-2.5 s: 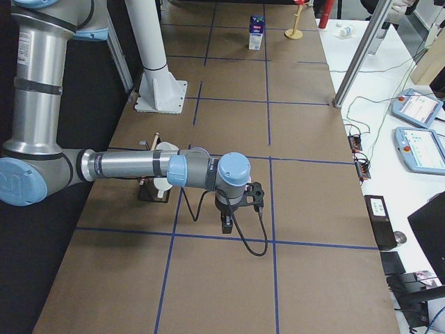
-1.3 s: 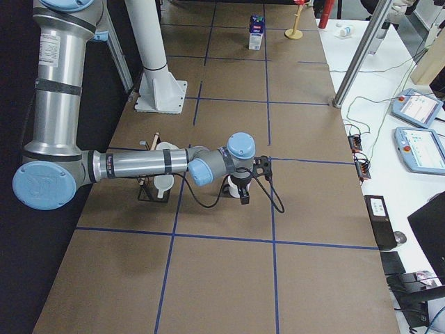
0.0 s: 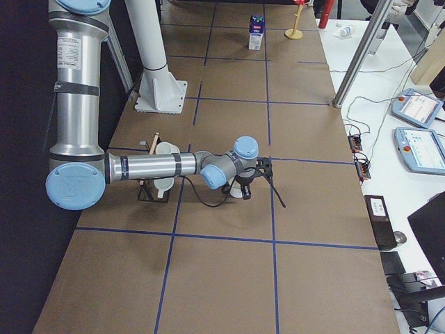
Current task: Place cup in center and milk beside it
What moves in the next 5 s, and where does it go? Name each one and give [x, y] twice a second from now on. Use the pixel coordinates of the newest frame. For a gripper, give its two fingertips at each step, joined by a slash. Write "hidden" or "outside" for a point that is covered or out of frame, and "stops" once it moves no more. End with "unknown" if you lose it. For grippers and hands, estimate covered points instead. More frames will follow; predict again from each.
white cup with dark handle: [237, 186] [242, 176] [246, 160] [251, 132] [256, 104] [256, 99] stops
robot's left gripper: outside outside outside outside outside outside/[236, 0] outside outside outside outside outside
robot's right gripper: [242, 182]/[245, 198] [242, 187]/[242, 189] [250, 160]/[250, 162] [254, 118]/[254, 119] [256, 103]/[256, 104] [253, 103]/[253, 104] [254, 101]/[252, 105] [265, 92]/[261, 103] [275, 110]/[277, 124] [265, 164]/[272, 183] [244, 198]/[251, 221]

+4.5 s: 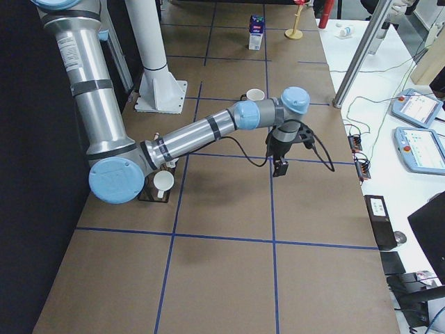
blue and white milk carton: [256, 33] [256, 33] [256, 33] [256, 33] [256, 32] [255, 32] [255, 37] [256, 48] [256, 58] [256, 67] [257, 75]
robot's left gripper: outside outside [258, 3]/[256, 9] [255, 11]/[254, 18] [257, 17]/[256, 23] [258, 22]/[257, 28] [259, 25]/[258, 28] [263, 23]/[263, 26] [259, 48]/[259, 52] [260, 67]/[260, 71] [258, 70]/[259, 75]
robot's right gripper: [268, 158]/[274, 177] [244, 197]/[251, 221] [246, 198]/[252, 221] [246, 199]/[252, 222] stops

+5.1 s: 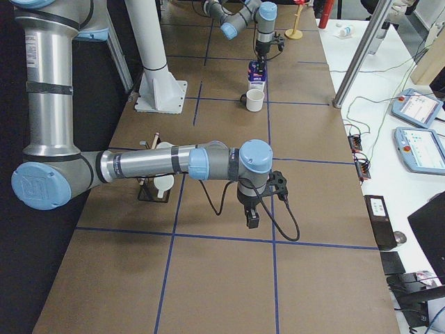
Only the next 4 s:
robot's left gripper: [258, 70]/[259, 75] [259, 62]/[260, 71] [258, 39]/[257, 48] [259, 10]/[255, 17] outside outside stops
robot's right gripper: [244, 200]/[250, 224] [244, 200]/[250, 224] [244, 200]/[250, 224] [236, 206]/[241, 230] [228, 213]/[231, 238] stops

